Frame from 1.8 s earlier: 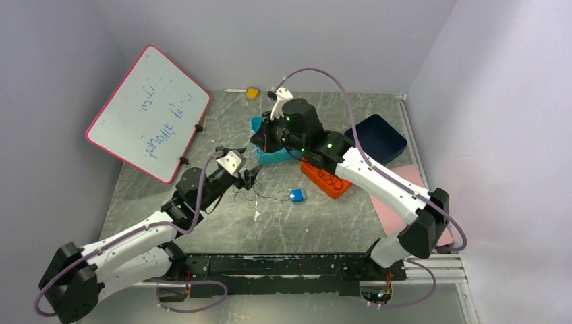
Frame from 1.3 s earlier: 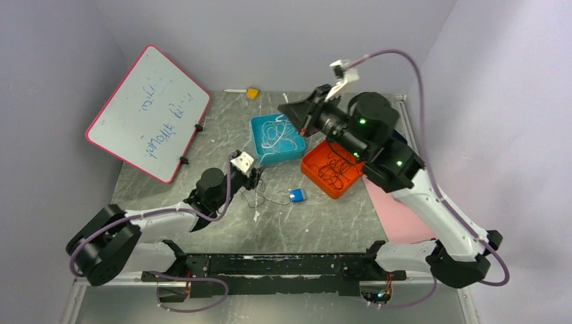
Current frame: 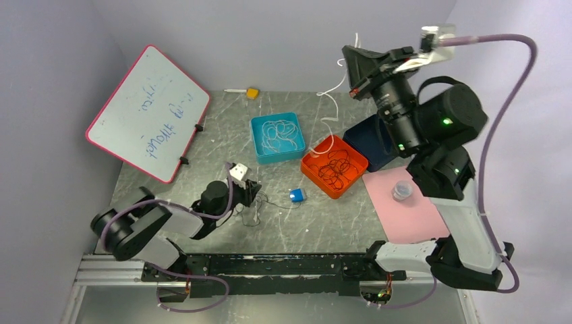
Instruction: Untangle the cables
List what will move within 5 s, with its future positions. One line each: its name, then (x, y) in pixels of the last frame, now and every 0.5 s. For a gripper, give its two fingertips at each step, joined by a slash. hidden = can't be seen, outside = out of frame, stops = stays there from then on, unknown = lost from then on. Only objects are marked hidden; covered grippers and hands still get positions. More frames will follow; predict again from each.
white cable: (332, 102) (311, 112) (291, 123) (281, 132) stops
robot's left gripper: (258, 183)/(262, 185) (242, 177)/(258, 180) (227, 190)/(248, 188) (226, 190)/(249, 188) (225, 191)/(248, 188) (227, 188)/(250, 185) (227, 188)/(251, 185) (229, 189)/(252, 187) (233, 192)/(252, 191) (240, 196)/(256, 194) (223, 192)/(241, 184)
robot's right gripper: (346, 46)/(346, 46) (295, 68)/(295, 68) (288, 81)/(288, 81) (282, 108)/(282, 108) (278, 134)/(278, 134) (277, 130)/(284, 128) (282, 117)/(296, 114) (275, 126)/(288, 123) (288, 134)/(301, 132) (297, 164)/(308, 163) (266, 189)/(277, 182)

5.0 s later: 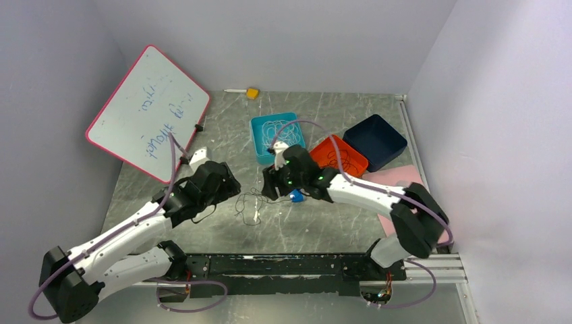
thin black cable: (256, 205) (256, 205) (257, 185) (258, 161) (321, 105) (353, 99) hidden hidden hidden hidden hidden
robot's left gripper: (221, 192)/(239, 184) (211, 191)/(230, 183) (210, 192)/(229, 184) (209, 191)/(228, 183) (208, 191)/(227, 183) (209, 189)/(229, 184) (205, 186)/(226, 182) stops
robot's right gripper: (263, 192)/(274, 184) (248, 194)/(258, 186) (258, 195)/(258, 194) (268, 146)/(268, 146) (344, 98)/(344, 98) (366, 98)/(366, 98) (376, 123)/(377, 123) (386, 135)/(386, 135) (389, 144)/(389, 144) (378, 142)/(379, 142) (358, 136)/(359, 136)

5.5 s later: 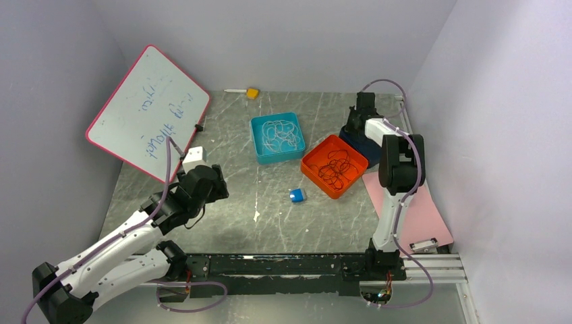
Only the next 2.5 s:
robot's left gripper: (204, 187)/(225, 183) (204, 188)/(225, 184) (204, 188)/(225, 184) (200, 184)/(226, 178) (187, 173)/(215, 166) (176, 173)/(204, 165)
robot's right gripper: (348, 130)/(349, 130) (338, 127)/(339, 128) (354, 123)/(363, 126) (364, 105)/(380, 111) (362, 96)/(387, 103) (355, 137)/(380, 143)

